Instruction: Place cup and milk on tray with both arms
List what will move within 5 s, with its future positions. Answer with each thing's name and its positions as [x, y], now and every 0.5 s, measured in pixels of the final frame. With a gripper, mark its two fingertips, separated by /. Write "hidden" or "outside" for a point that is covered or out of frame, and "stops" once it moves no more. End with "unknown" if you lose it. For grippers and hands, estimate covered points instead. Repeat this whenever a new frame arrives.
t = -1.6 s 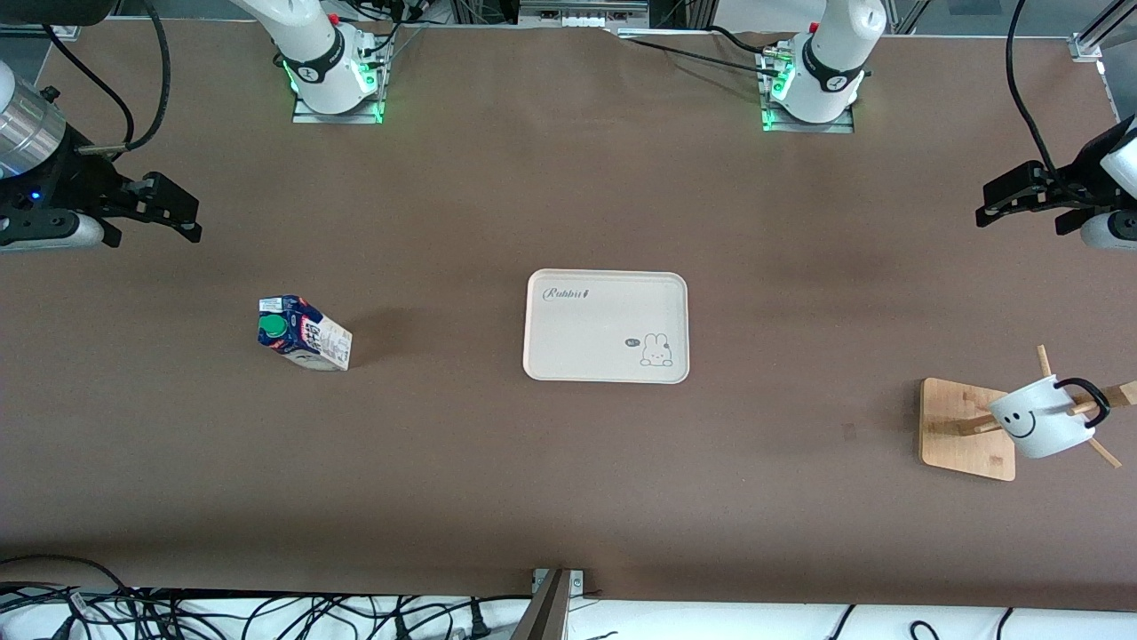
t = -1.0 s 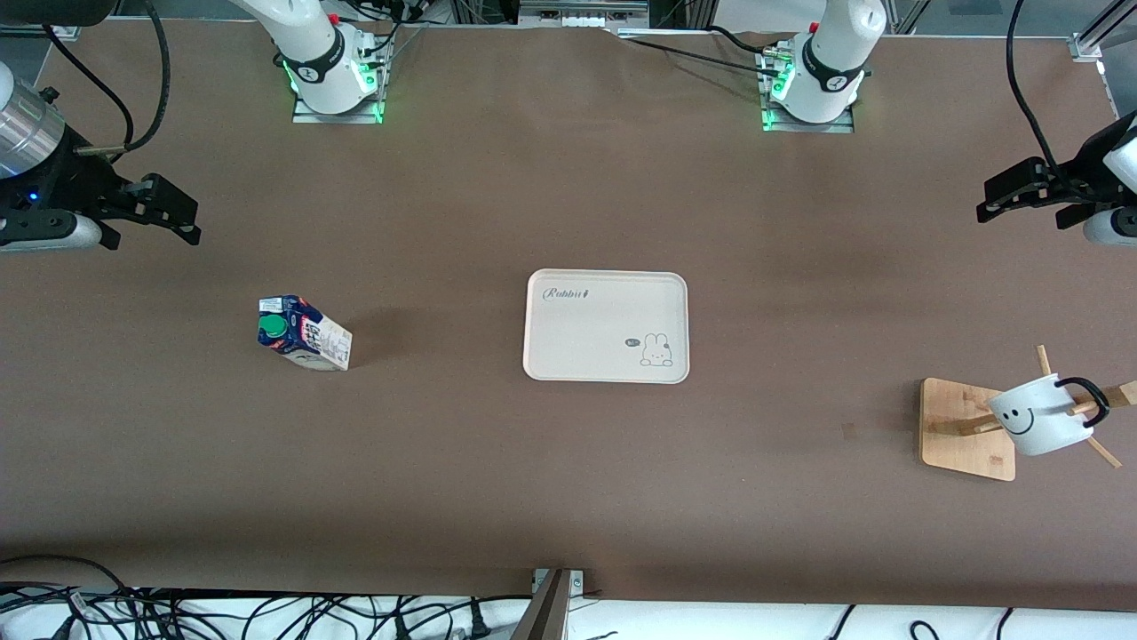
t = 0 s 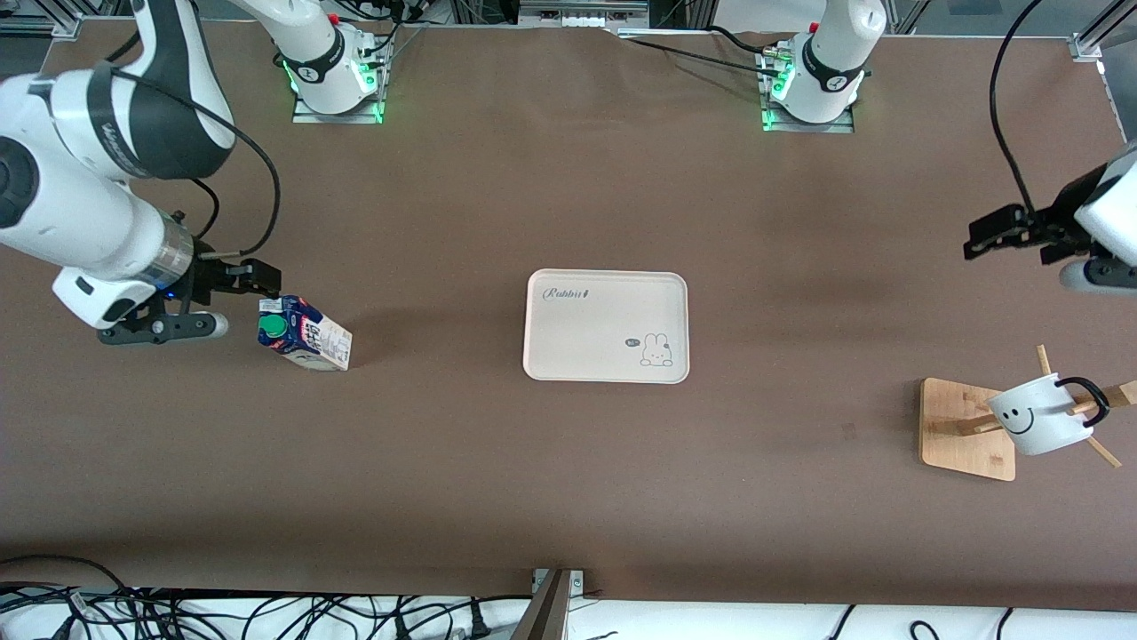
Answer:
milk carton with green cap: [306, 334] [307, 337] [309, 339] [313, 341] [393, 329] [473, 317] [547, 306] stops
robot's left gripper: [966, 252]/[1037, 257] [967, 294]/[1038, 298] [964, 333]/[1028, 333] [947, 354]/[1005, 351] [928, 344]/[984, 342] [939, 328]/[995, 326] [949, 343]/[1009, 341] [960, 344]/[1019, 340] [944, 348]/[1001, 342] [942, 352]/[1000, 346] [935, 362]/[993, 356]
robot's right gripper: [210, 297]/[272, 292] [244, 313]/[299, 309] [262, 314]/[305, 312] [268, 321]/[299, 319] [360, 306]/[392, 304] [506, 284]/[538, 285] [523, 289]/[554, 291] [514, 293]/[565, 297] [470, 295]/[529, 304] [286, 282]/[350, 289] [154, 240]/[222, 238]

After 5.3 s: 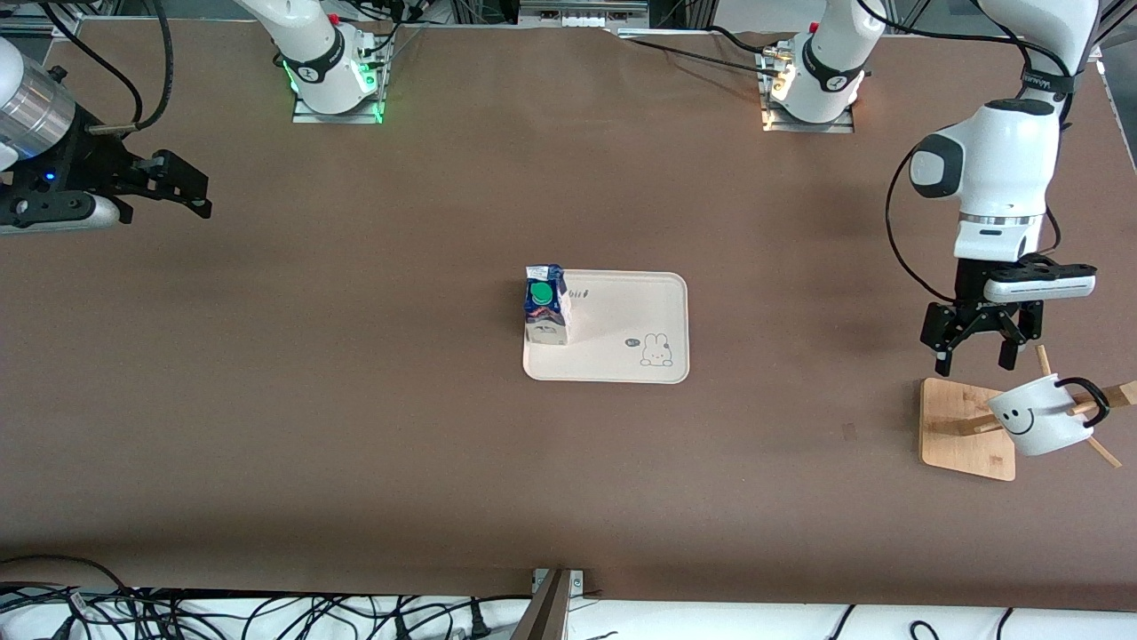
white smiley cup with black handle: [1045, 418] [1045, 418] [1045, 420] [1045, 420] [1045, 419] [1045, 418] [1045, 418] [1046, 419] [1025, 416] [1009, 411] [980, 407]
robot's left gripper: [944, 376]/[1003, 371] [944, 390]/[1004, 384] [969, 404]/[1030, 397] [975, 410]/[1037, 403] [1005, 415]/[1064, 403] [1001, 416]/[1055, 402] [1018, 420]/[1035, 416] [1007, 417]/[1011, 416] [987, 413]/[991, 412] [972, 406]/[976, 406] [937, 396]/[942, 397]

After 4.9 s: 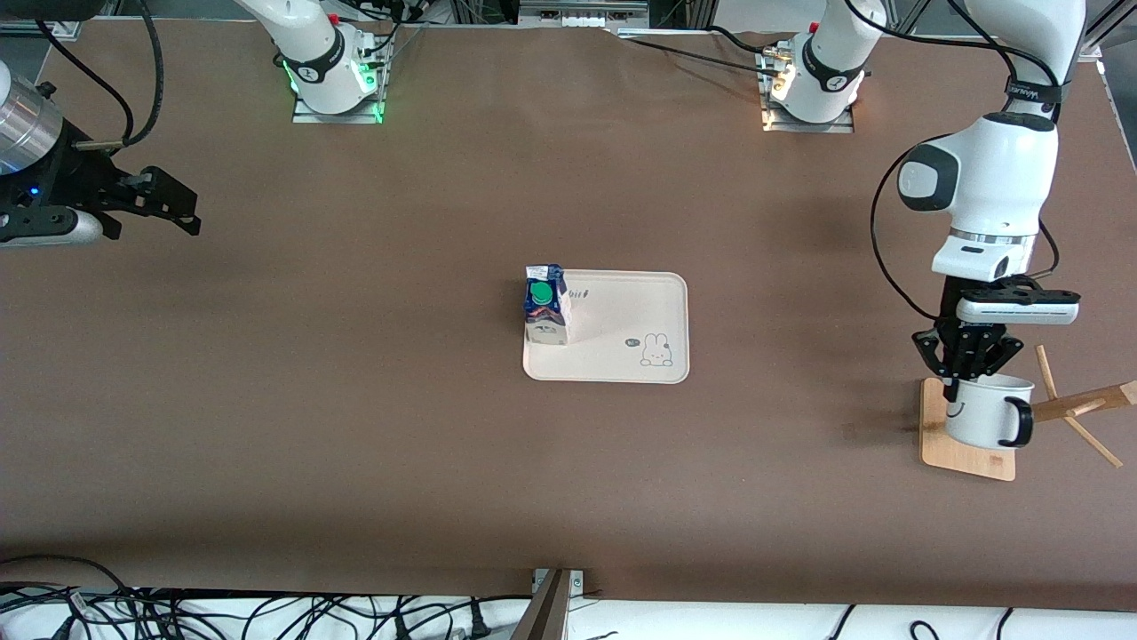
white smiley cup with black handle: [988, 411] [938, 386] [903, 358] [879, 317] [822, 290] [743, 281] [668, 299] [650, 311] stops
robot's left gripper: [948, 401]/[953, 401] [904, 372]/[908, 373] [876, 342]/[880, 343] [868, 300]/[872, 302] [808, 250]/[812, 251] [702, 259]/[706, 260] [641, 281]/[644, 282] [622, 306]/[626, 307] [622, 311]/[625, 312] [613, 306]/[617, 307] [600, 303]/[631, 310]

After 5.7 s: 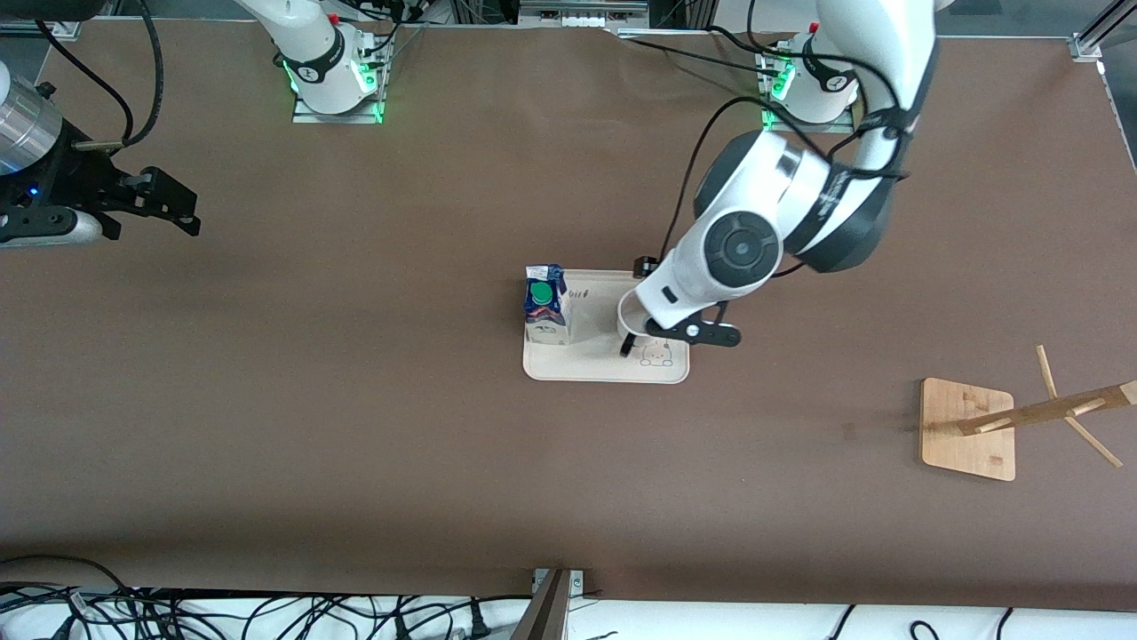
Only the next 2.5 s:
robot's left gripper: [650, 274]/[705, 281] [757, 277]/[821, 276] [875, 297]/[941, 299] [919, 303]/[988, 304] [936, 304]/[1007, 304] [947, 293]/[1020, 292]

